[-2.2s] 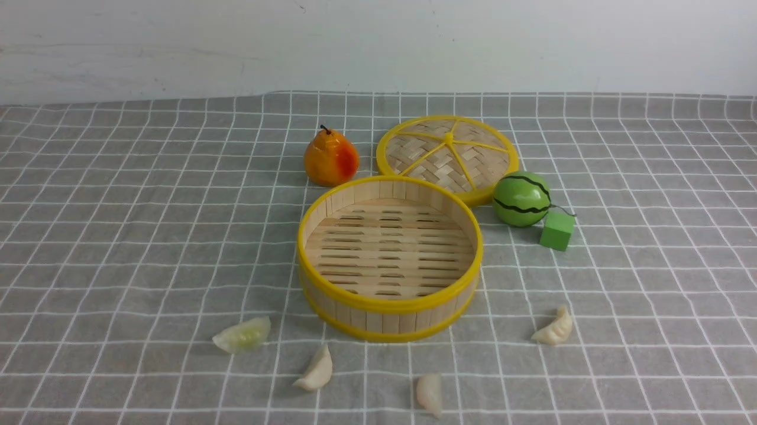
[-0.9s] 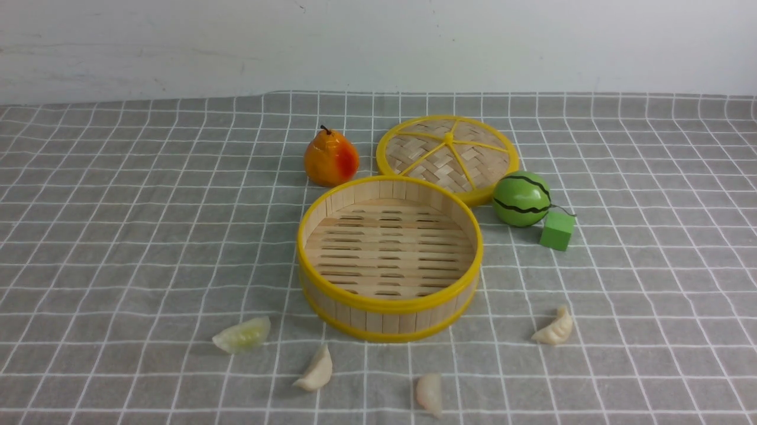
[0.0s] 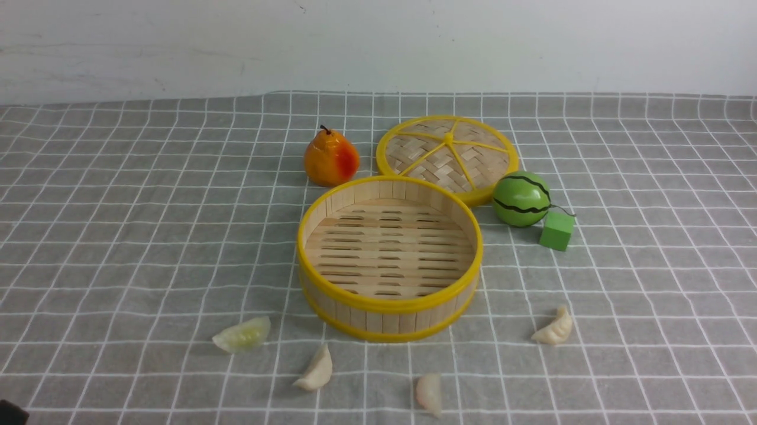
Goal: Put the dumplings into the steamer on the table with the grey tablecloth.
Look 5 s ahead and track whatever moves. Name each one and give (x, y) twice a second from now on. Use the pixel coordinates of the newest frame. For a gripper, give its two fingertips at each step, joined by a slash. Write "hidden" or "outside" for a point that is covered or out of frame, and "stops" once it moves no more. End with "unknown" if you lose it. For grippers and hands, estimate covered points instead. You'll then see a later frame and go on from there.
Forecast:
pale green dumpling: (242, 335) (242, 335) (242, 335) (242, 335) (242, 336) (241, 336) (239, 327) (288, 272) (352, 220) (335, 231) (334, 229)
robot's left gripper: outside/(22, 422) (20, 404)/outside (1, 300)/(3, 299) (112, 311)/(112, 311) (209, 315)/(246, 343) (237, 311)/(269, 348) (241, 328)/(263, 344) (272, 242)/(300, 251) (360, 218)/(384, 224) (324, 234)/(360, 238) (304, 140)/(361, 141)
robot's right gripper: outside outside outside (691, 388)/(692, 387) outside outside outside outside/(633, 423) outside/(630, 420) (620, 420)/(624, 414) (617, 412)/(621, 405)

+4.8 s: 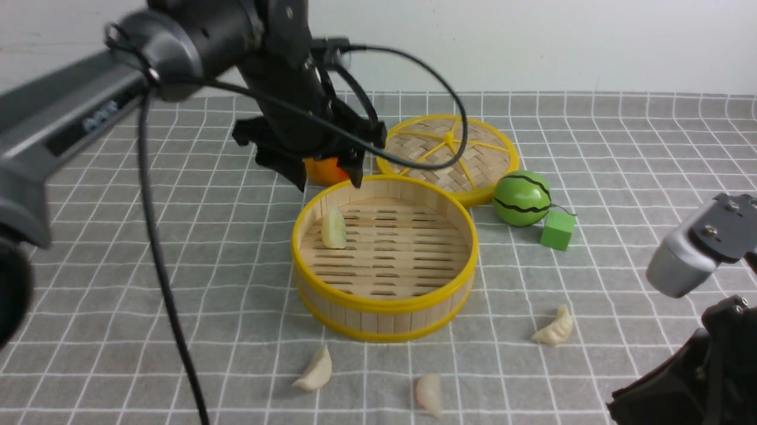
white dumpling: (316, 371) (316, 371) (316, 371) (315, 370) (341, 312) (385, 233) (394, 238) (403, 242) stops
robot's left gripper: (310, 180)/(360, 183) (305, 240)/(364, 258) (289, 333)/(339, 357) (304, 372)/(340, 391) (340, 324)/(363, 333) (391, 220)/(413, 227) (390, 247)/(410, 250) (380, 232)/(419, 239) (359, 21)/(373, 23) (132, 200)/(132, 200) outside
robot's right gripper: (619, 417)/(624, 411) (616, 411)/(621, 404) (615, 411)/(620, 404) (613, 408)/(620, 400) (613, 408)/(620, 399) (612, 408)/(620, 398) (613, 408)/(621, 398) (613, 407)/(621, 396) (582, 339)/(583, 338) (460, 392)/(464, 387) (410, 400)/(461, 370)

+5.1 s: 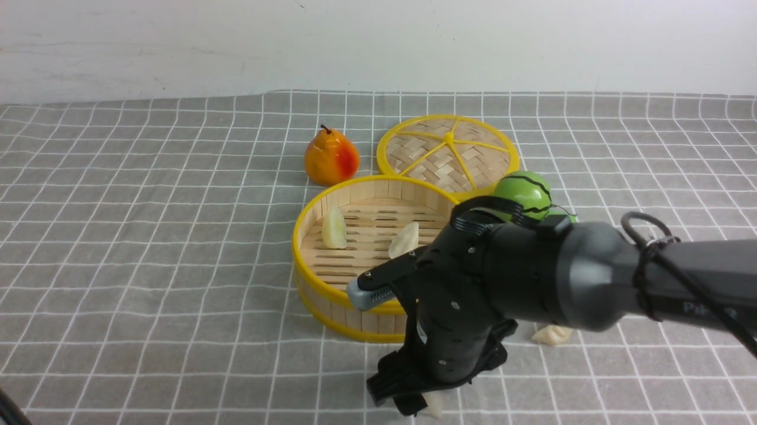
pinkish dumpling: (429, 397) (427, 385) (397, 304) (381, 272) (373, 275) stops
cream pleated dumpling: (555, 328) (555, 328) (555, 328) (555, 328) (555, 328) (555, 328) (555, 329) (555, 320) (519, 259) (430, 252) (428, 261)
robot's right gripper: (409, 399)/(460, 371) (418, 399)/(437, 391) (363, 277)/(382, 267) (363, 276)/(380, 269) (365, 255)/(415, 233) (486, 307)/(537, 290) (545, 296)/(590, 310) (545, 325)/(573, 333) (499, 232)/(518, 232) (417, 254)/(435, 252) (411, 265)/(448, 259)

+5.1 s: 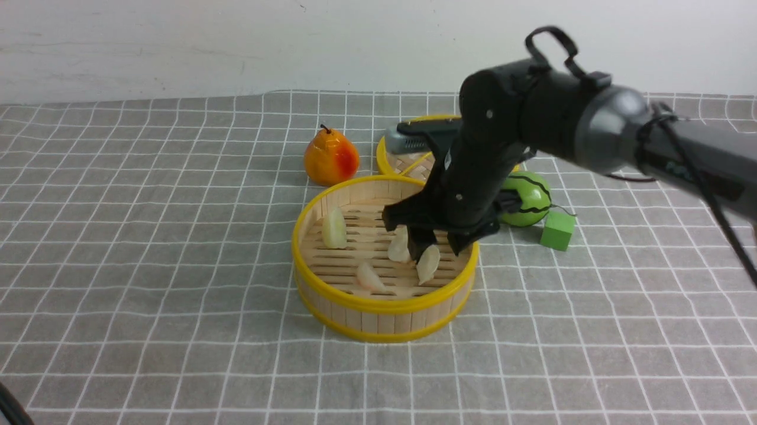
robot's right gripper: (415, 250)/(453, 244) (487, 151)/(487, 151) (611, 209)/(611, 209) (631, 212)/(632, 211) (626, 230)/(627, 229) outside outside outside stops

